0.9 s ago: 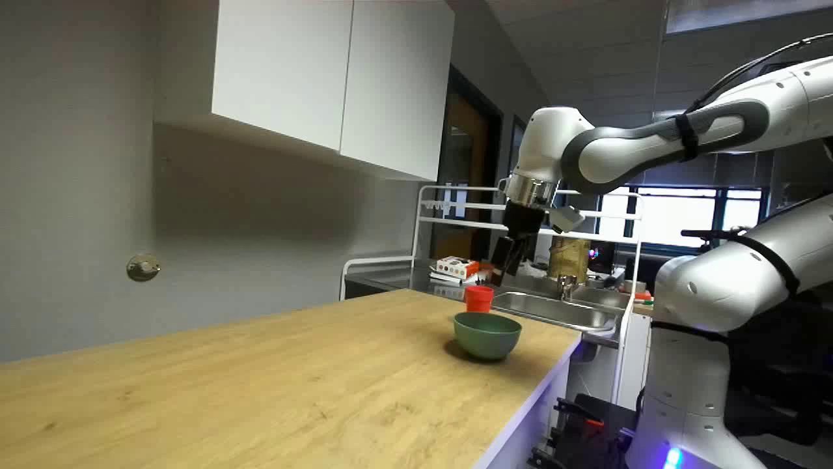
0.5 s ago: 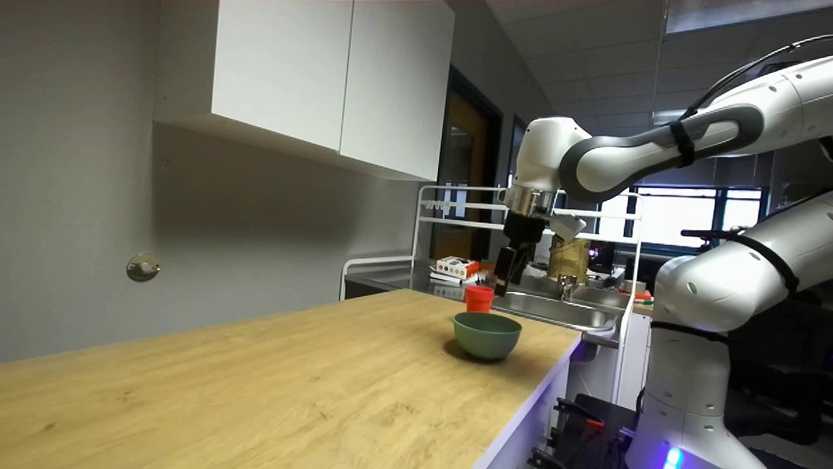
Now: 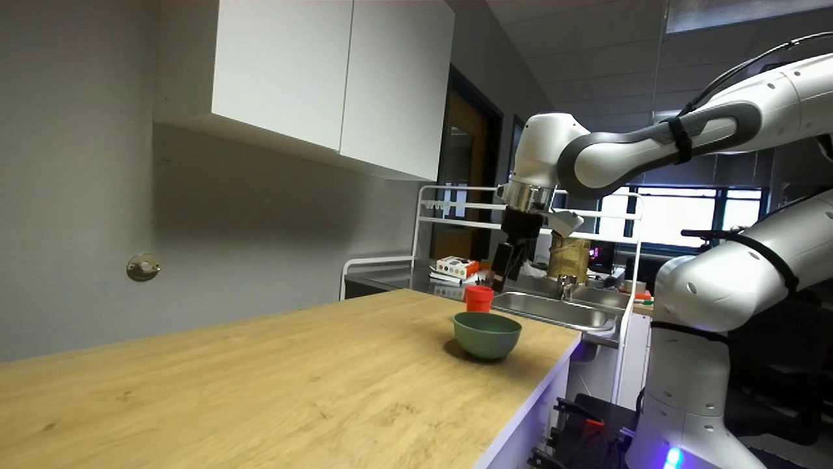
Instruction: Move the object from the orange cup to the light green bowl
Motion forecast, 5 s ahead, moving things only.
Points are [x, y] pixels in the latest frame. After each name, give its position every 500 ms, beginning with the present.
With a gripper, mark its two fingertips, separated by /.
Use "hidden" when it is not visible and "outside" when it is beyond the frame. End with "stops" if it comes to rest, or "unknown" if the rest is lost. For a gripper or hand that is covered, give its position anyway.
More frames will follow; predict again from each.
orange cup: [479, 301] [479, 301] [479, 301] [479, 301] [479, 301] [479, 301] [477, 302] [472, 298] [471, 294] [484, 291] [495, 279]
gripper: [511, 277]/[498, 288] [507, 264]/[492, 274] [502, 260]/[485, 266] [496, 262]/[481, 265] [488, 274]/[474, 276] [490, 293]/[477, 295] [489, 298]/[482, 300] [479, 294]/[478, 294] [476, 285]/[475, 286] [491, 281]/[490, 282] [503, 263]/[502, 265]

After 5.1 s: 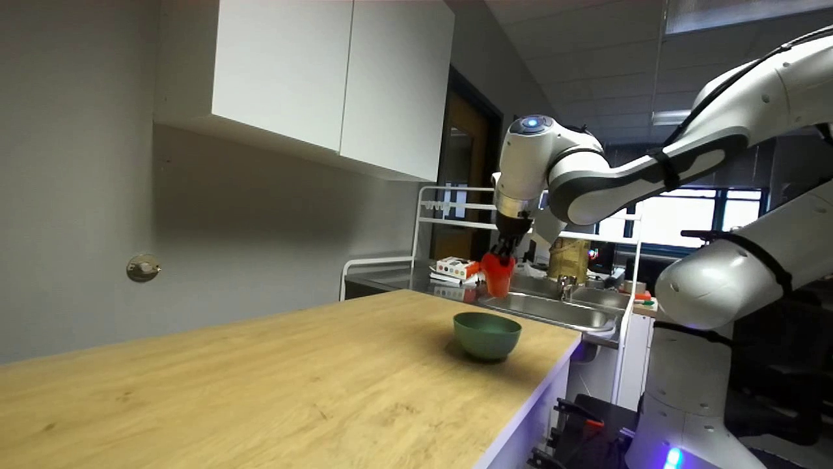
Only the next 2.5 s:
orange cup: [497, 275] [502, 268] [506, 260] [509, 252] hidden hidden
gripper: [505, 259]/[504, 261] [509, 252]/[507, 254] [515, 242]/[514, 244] [520, 233]/[519, 235] [521, 223]/[519, 225] [516, 220]/[515, 222]

